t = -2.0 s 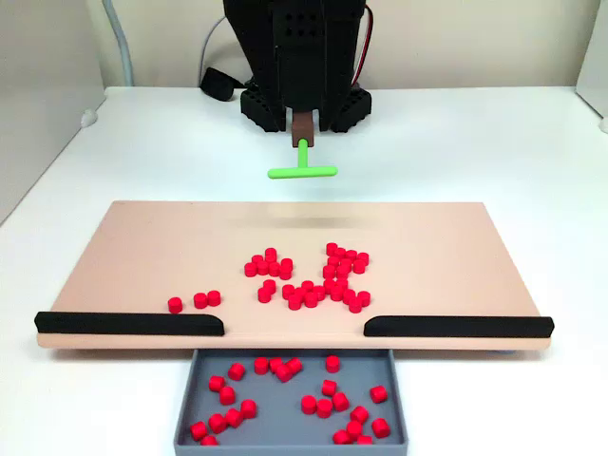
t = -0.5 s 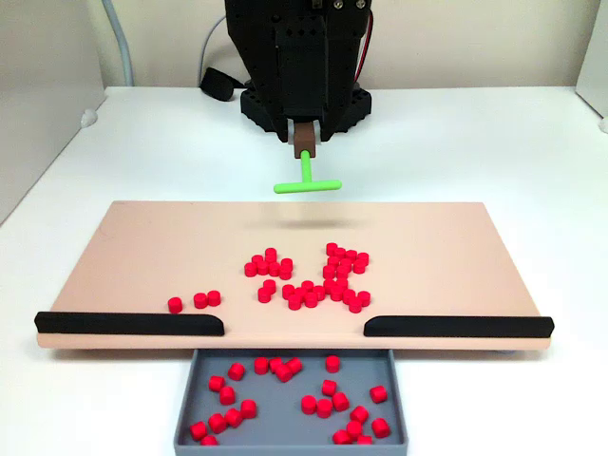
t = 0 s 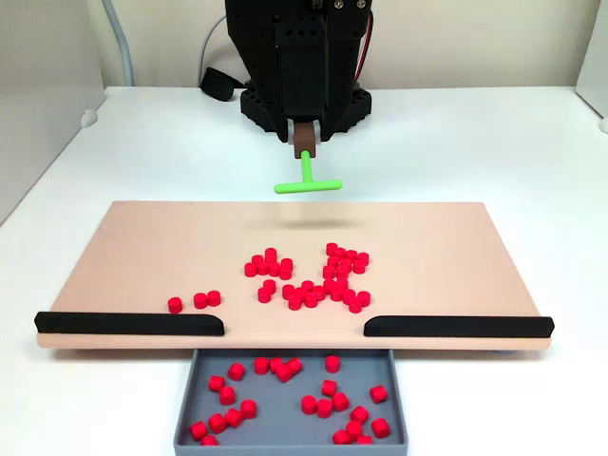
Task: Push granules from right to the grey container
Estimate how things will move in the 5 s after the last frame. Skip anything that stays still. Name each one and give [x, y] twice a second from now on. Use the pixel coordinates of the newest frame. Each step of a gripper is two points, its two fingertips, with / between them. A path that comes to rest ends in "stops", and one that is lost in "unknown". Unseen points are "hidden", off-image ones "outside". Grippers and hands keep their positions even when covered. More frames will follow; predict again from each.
green T-shaped pusher with brown handle: [306, 160] [306, 160] [297, 152] [203, 137] [135, 169] [105, 225] [121, 251] [127, 264] [127, 281] [136, 284] [146, 285]
red granule: [175, 305] [175, 305] [175, 305] [175, 305] [175, 305] [175, 305] [175, 305] [175, 305] [175, 305] [181, 306] [189, 308]
gripper: [291, 135]/[301, 135] [291, 135]/[301, 135] [271, 129]/[281, 128] [164, 122]/[172, 119] [85, 152]/[93, 148] [59, 217]/[68, 212] [74, 246]/[82, 239] [76, 258]/[84, 251] [76, 278]/[84, 271] [90, 283]/[98, 276] [97, 284]/[105, 277]

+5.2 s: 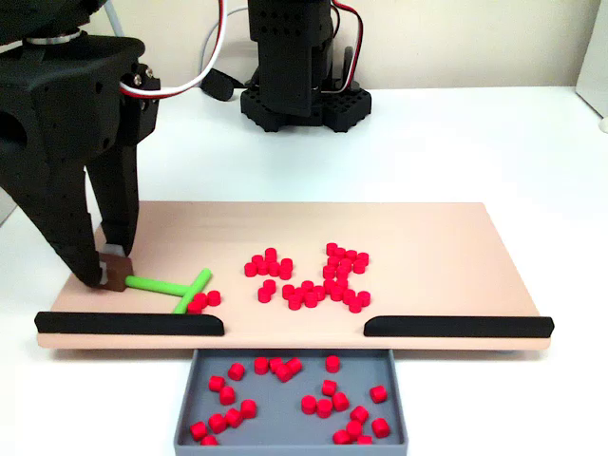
green T-shaped pusher with brown handle: [151, 285] [164, 287] [178, 289] [188, 291] [194, 292] [198, 294] [202, 295] [206, 297] [210, 301] [215, 305] [222, 311]
red granule: [194, 309] [208, 312] [222, 314] [234, 316] [240, 317] [246, 318] [251, 319] [257, 319] [259, 321] [265, 324] [262, 360]
red granule: [200, 300] [214, 303] [227, 305] [238, 307] [245, 308] [250, 308] [255, 309] [259, 310] [264, 312] [272, 315] [282, 321]
red granule: [214, 297] [222, 297] [231, 297] [242, 298] [249, 299] [254, 300] [258, 301] [263, 301] [270, 304] [278, 307] [289, 311]
red granule: [264, 295] [264, 295] [264, 295] [264, 295] [264, 295] [266, 295] [269, 295] [271, 295] [275, 297] [282, 299] [286, 299]
gripper: [100, 283]/[108, 276] [114, 287]/[121, 279] [126, 289]/[132, 282] [135, 291]/[142, 284] [141, 293]/[147, 285] [149, 294]/[155, 286] [154, 295]/[160, 287] [153, 295]/[160, 288] [160, 296]/[168, 289] [165, 297]/[173, 290] [174, 297]/[184, 291]

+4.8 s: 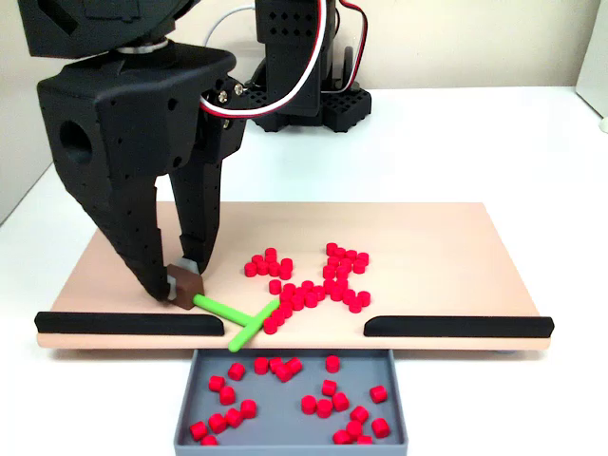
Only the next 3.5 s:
green T-shaped pusher with brown handle: [219, 309] [227, 315] [239, 321] [255, 296] [279, 155] [276, 119] stops
red granule: [270, 326] [251, 395] [240, 400] stops
red granule: [277, 318] [289, 336] [304, 387] [307, 392] stops
gripper: [169, 297]/[178, 290] [177, 297]/[187, 291] [197, 299]/[208, 294] [215, 277]/[228, 273] [263, 131]/[275, 131] [263, 93]/[274, 93] [257, 95]/[268, 95] [265, 101]/[276, 101]

